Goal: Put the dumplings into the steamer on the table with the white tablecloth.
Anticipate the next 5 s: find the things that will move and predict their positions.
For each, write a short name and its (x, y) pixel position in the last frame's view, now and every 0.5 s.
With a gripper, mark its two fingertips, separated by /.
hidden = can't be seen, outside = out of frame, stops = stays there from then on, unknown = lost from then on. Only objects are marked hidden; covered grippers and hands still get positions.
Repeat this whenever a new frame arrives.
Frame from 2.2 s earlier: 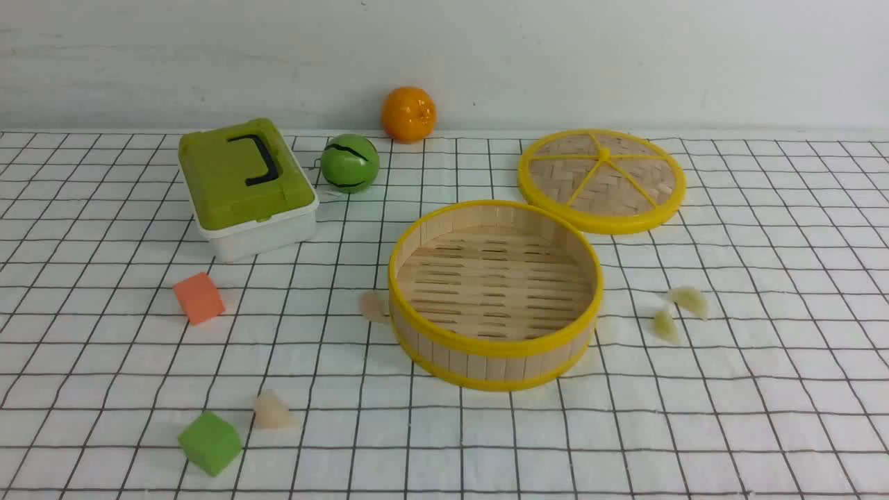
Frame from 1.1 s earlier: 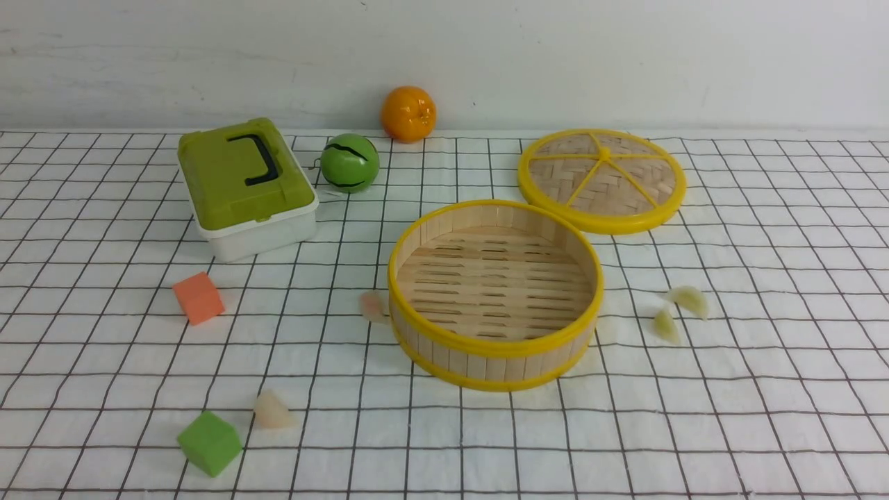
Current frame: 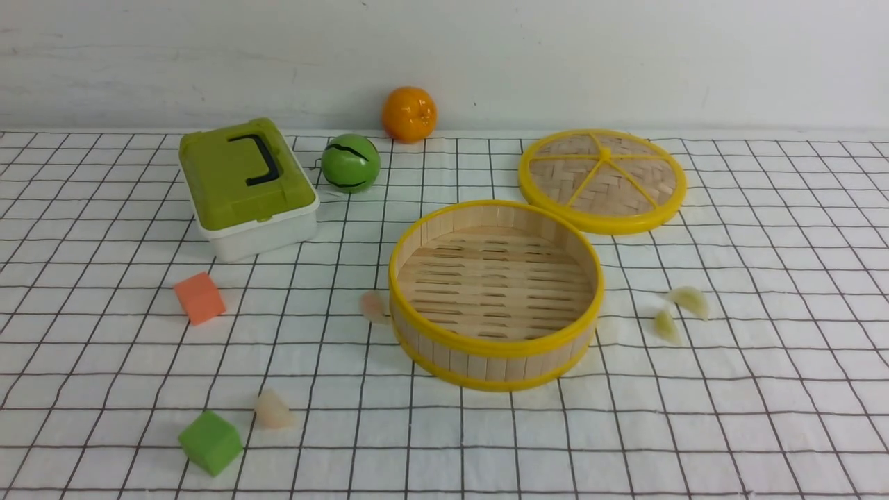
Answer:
pink dumpling: (372, 306) (372, 306) (372, 306) (372, 306) (366, 307) (359, 259) (438, 238) (470, 258) (464, 279) stops
robot's left gripper: outside (103, 227)/(103, 227) (297, 296)/(304, 294) (346, 277)/(383, 270) (350, 300)/(381, 295) (346, 287)/(364, 286) (465, 190)/(483, 192) (465, 265)/(484, 270) (372, 171)/(422, 183) (245, 395)/(277, 390) (254, 404)/(288, 397)
robot's right gripper: outside outside (882, 484)/(885, 484) (849, 475)/(852, 475) (848, 472)/(852, 471) (844, 470)/(850, 470) (841, 470)/(849, 469) (841, 467)/(849, 466) (840, 467)/(849, 466) (832, 468)/(842, 468) (829, 469)/(841, 468)

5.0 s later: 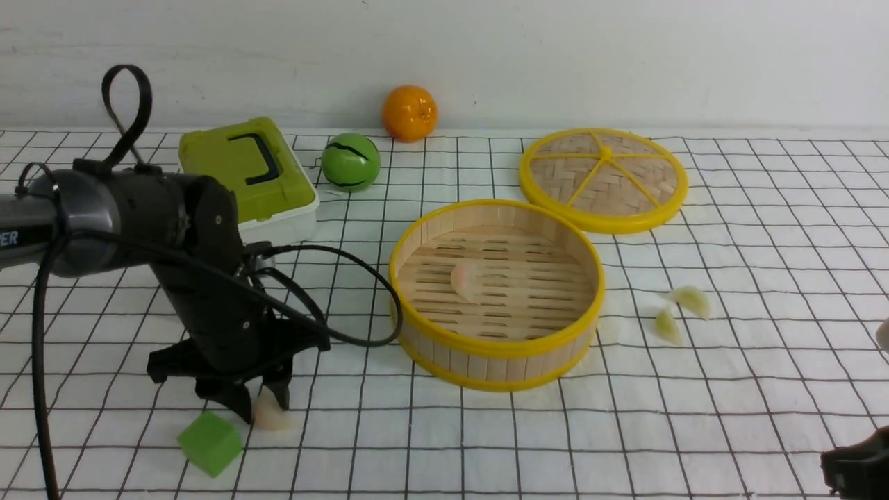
cream white dumpling: (272, 411) (301, 328) (507, 240) (493, 273) (490, 283) stops
pale green dumpling: (667, 326) (667, 326) (667, 326) (667, 326) (667, 326) (667, 326) (669, 323) (629, 276) (567, 210) hidden (522, 276)
robot's left gripper: (254, 404)/(288, 397) (294, 321)/(315, 318) (512, 215)/(531, 218) (496, 266)/(513, 271) (481, 211)/(520, 217) outside (84, 394)/(84, 394) outside outside (56, 495)/(56, 495) (56, 497)/(56, 497)
robot's right gripper: (829, 469)/(841, 468) (829, 468)/(842, 468) (834, 465)/(847, 464) (834, 464)/(847, 463) (829, 464)/(844, 463) (728, 334)/(760, 334) (650, 310)/(677, 305) (666, 290)/(683, 287) (502, 223)/(519, 221) (498, 272)/(515, 270) (500, 255)/(534, 253)

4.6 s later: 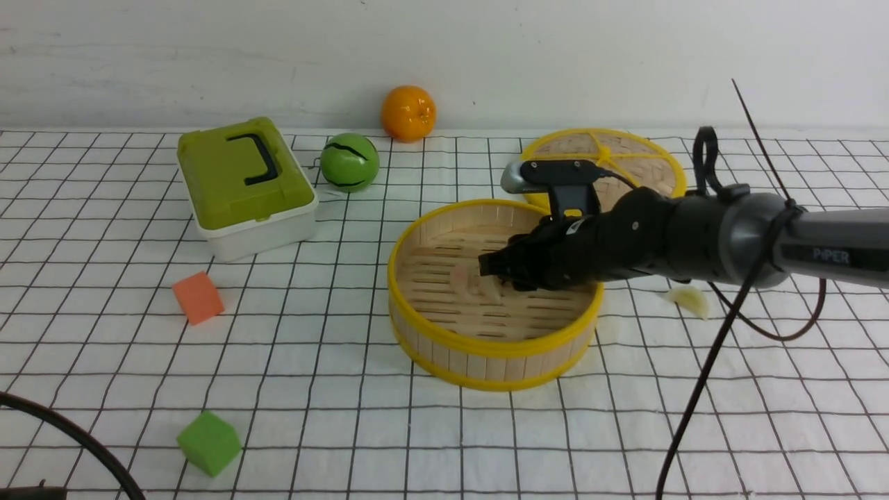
pale green dumpling: (689, 300) (689, 300) hidden hidden (675, 253) (689, 244) (695, 239) (695, 246) (619, 236) (567, 267) (557, 272)
robot's left gripper: (56, 499)/(56, 499) (57, 497)/(57, 497) (75, 496)/(77, 496) outside (83, 498)/(88, 499) (83, 497)/(89, 498) (82, 497)/(90, 498) outside stops
robot's right gripper: (496, 272)/(517, 270) (530, 221)/(564, 221) (668, 312)/(696, 297) (682, 311)/(693, 304) (682, 259)/(691, 254) (664, 239)/(665, 238) (688, 216)/(695, 216) (672, 244)/(689, 242) (632, 172)/(647, 173) (541, 265)/(555, 261) (529, 271)/(543, 268)

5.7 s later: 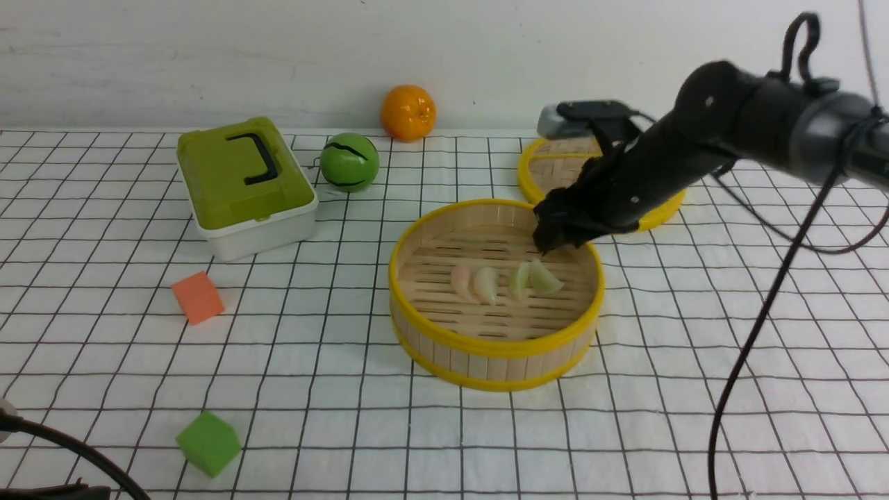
robot's left gripper: (90, 499)/outside (90, 499)/outside (88, 498)/outside (87, 498)/outside (85, 499)/outside outside outside outside outside outside outside
robot's right gripper: (539, 239)/(571, 233) outside outside outside outside outside outside stops

